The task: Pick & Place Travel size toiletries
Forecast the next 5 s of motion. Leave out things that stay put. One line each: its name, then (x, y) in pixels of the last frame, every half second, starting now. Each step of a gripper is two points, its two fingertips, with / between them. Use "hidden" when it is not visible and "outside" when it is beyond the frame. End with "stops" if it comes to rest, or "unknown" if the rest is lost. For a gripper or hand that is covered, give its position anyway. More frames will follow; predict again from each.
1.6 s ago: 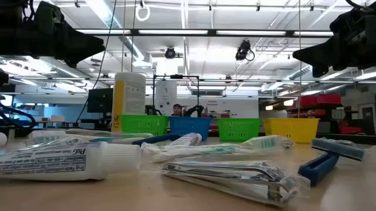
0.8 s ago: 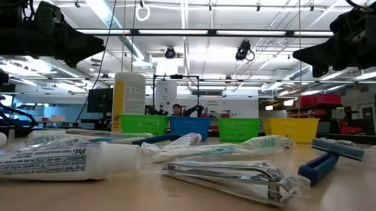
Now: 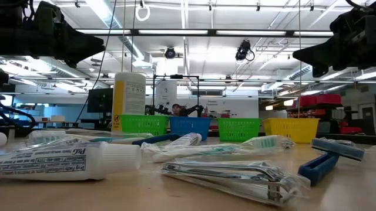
robot's right gripper: (294, 56)/(294, 56) (294, 56)/(294, 56) (294, 56)/(294, 56) (294, 56)/(294, 56) (294, 56)/(294, 56) (294, 56)/(294, 56) (294, 56)/(294, 56) (294, 56)/(294, 56) (294, 56)/(294, 56) (294, 56)/(294, 56) (297, 38)/(297, 38)

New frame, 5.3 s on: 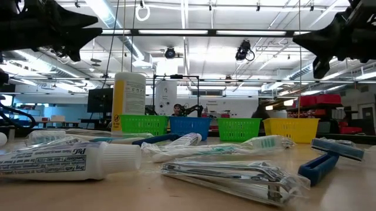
robot's left gripper: (103, 31)/(98, 21) (104, 32)/(99, 22) (113, 52)/(111, 43) (125, 56)/(125, 48) (134, 55)/(136, 47) (139, 57)/(141, 50) (139, 57)/(141, 50) (139, 57)/(141, 50) (140, 53)/(141, 43) (141, 74)/(143, 65) (125, 124)/(127, 119)
robot's right gripper: (292, 41)/(292, 41) (289, 55)/(289, 55) (289, 54)/(289, 54) (293, 34)/(293, 34) (289, 34)/(289, 34) (283, 38)/(283, 38) (285, 19)/(285, 20) (270, 15)/(268, 19) (235, 38)/(234, 42) (221, 45)/(221, 48) (221, 45)/(221, 49)

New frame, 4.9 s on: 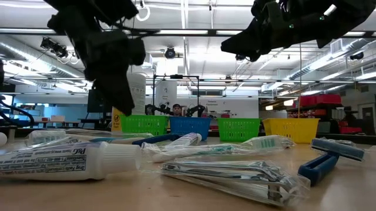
wrapped teal and white toothbrush: (89, 138) (89, 138) (91, 135) (99, 125) (112, 122) (126, 120) (140, 119) (141, 125) (141, 128) stops
robot's left gripper: (128, 117)/(130, 111) (121, 139)/(121, 138) (120, 146)/(119, 146) (122, 135)/(122, 135) (149, 80)/(151, 78) (158, 92)/(160, 91) (156, 115)/(158, 115) (153, 118)/(160, 117) (150, 99)/(158, 97) (116, 87)/(123, 81) (51, 92)/(63, 90)
robot's right gripper: (221, 45)/(221, 49) (221, 45)/(221, 49) (221, 46)/(221, 50) (221, 46)/(221, 50) (221, 46)/(221, 50) (221, 46)/(221, 50) (221, 47)/(221, 50) (221, 48)/(221, 52) (223, 55)/(223, 59) (223, 55)/(223, 60) (223, 61)/(225, 62)

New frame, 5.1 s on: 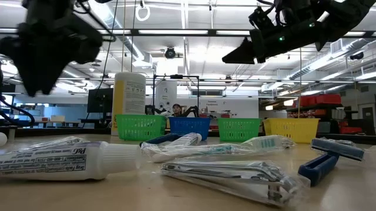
wrapped red and white toothbrush: hidden hidden hidden hidden hidden (45, 110) (108, 98) (146, 101) (146, 118) (144, 124) (144, 124)
robot's left gripper: (27, 97)/(41, 95) outside outside outside outside (84, 101)/(86, 101) (157, 69)/(158, 69) (159, 94)/(160, 94) (154, 109)/(156, 109) (150, 112)/(156, 111) (158, 85)/(165, 83)

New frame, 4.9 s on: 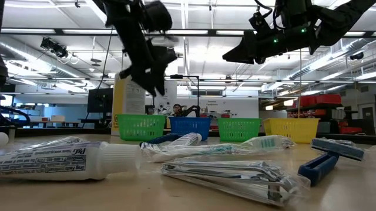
wrapped teal and white toothbrush: (214, 149) (214, 149) (214, 149) (214, 149) (215, 150) (216, 150) (209, 142) (199, 130) (179, 66) (175, 30) (175, 29)
robot's left gripper: (156, 94)/(164, 93) (156, 77)/(162, 75) (156, 77)/(160, 76) (166, 47)/(169, 45) (169, 45)/(171, 42) (167, 47)/(169, 44) (167, 47)/(170, 44) (162, 46)/(164, 43) (138, 46)/(139, 42) (143, 47)/(142, 41) (170, 39)/(167, 28)
robot's right gripper: (222, 58)/(226, 59) (221, 57)/(222, 60) (229, 57)/(225, 64) (256, 97)/(245, 106) (262, 137)/(248, 142) (270, 143)/(254, 144) (274, 156)/(262, 155) (251, 141)/(247, 141) (207, 85)/(206, 86) (192, 42)/(192, 44) (192, 48)/(192, 50)

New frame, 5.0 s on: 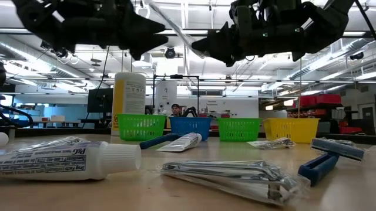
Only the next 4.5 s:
wrapped teal and white toothbrush: (175, 29) (175, 31) (175, 38) (168, 57) (151, 79) (141, 96) (133, 113) (138, 118) (143, 120) (143, 120)
robot's left gripper: (170, 39)/(167, 28) (184, 36)/(184, 28) (184, 33)/(184, 30) (178, 58)/(178, 56) (153, 66)/(154, 64) (148, 96)/(150, 95) (143, 107)/(146, 105) (143, 112)/(148, 109) (140, 98)/(144, 97) (150, 75)/(150, 73)
robot's right gripper: (192, 48)/(192, 50) (192, 50)/(193, 52) (192, 50)/(193, 53) (197, 75)/(200, 78) (202, 88)/(205, 91) (202, 88)/(205, 90) (202, 88)/(205, 90) (202, 88)/(205, 90) (202, 88)/(205, 90) (221, 98)/(214, 100)

